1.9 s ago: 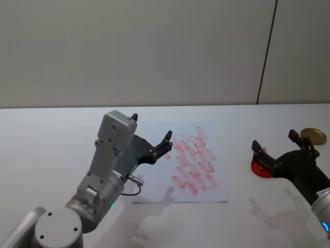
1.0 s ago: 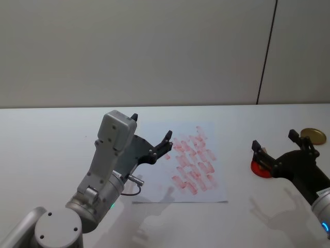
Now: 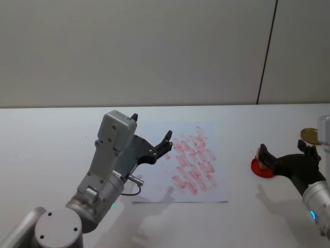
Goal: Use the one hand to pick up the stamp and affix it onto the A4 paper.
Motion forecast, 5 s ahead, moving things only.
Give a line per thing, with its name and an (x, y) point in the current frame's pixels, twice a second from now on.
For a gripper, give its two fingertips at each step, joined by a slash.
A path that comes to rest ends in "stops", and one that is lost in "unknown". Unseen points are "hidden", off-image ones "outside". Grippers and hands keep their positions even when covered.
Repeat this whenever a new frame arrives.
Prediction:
tan stone stamp: (263, 159) (263, 159) (263, 159) (263, 159) (263, 159) (261, 158) (263, 155) (265, 152) (266, 156) (261, 158) (258, 159)
robot's right gripper: (260, 148)/(296, 144) (263, 147)/(297, 144) (252, 148)/(283, 145) (242, 155)/(273, 152) (248, 156)/(269, 155) (253, 153)/(260, 152) (255, 151)/(262, 151) (258, 144)/(266, 144) (260, 149)/(267, 150) (256, 154)/(263, 154) (253, 155)/(259, 156)

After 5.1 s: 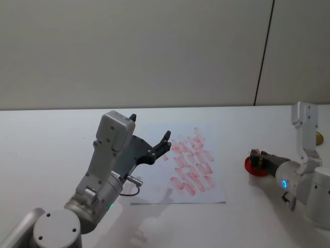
tan stone stamp: (257, 159) (256, 158) (250, 135) (234, 125) (214, 138) (204, 146) (204, 149) (203, 150) (200, 151) (200, 151) (201, 148)
robot's right gripper: (252, 156)/(259, 156) (251, 153)/(258, 154) (248, 128)/(255, 127) (227, 120)/(235, 119) (205, 132)/(212, 131) (196, 141)/(203, 141) (199, 142)/(206, 142) (200, 144)/(206, 144) (196, 147)/(202, 147) stops

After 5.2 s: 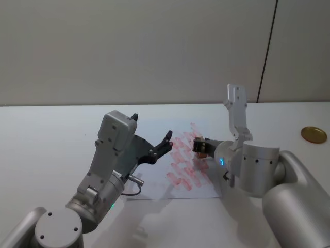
tan stone stamp: (201, 147) (206, 124) (223, 115) (244, 128) (252, 140) (252, 147) (254, 150) (257, 152) (260, 154) (260, 155) (260, 157)
robot's right gripper: (195, 142)/(202, 142) (197, 117)/(204, 117) (215, 103)/(223, 103) (241, 121)/(248, 121) (248, 138)/(255, 138) (248, 142)/(255, 142) (249, 144)/(257, 144) (253, 146)/(260, 147) (250, 146)/(262, 147) (243, 136)/(269, 137) (247, 122)/(280, 121)

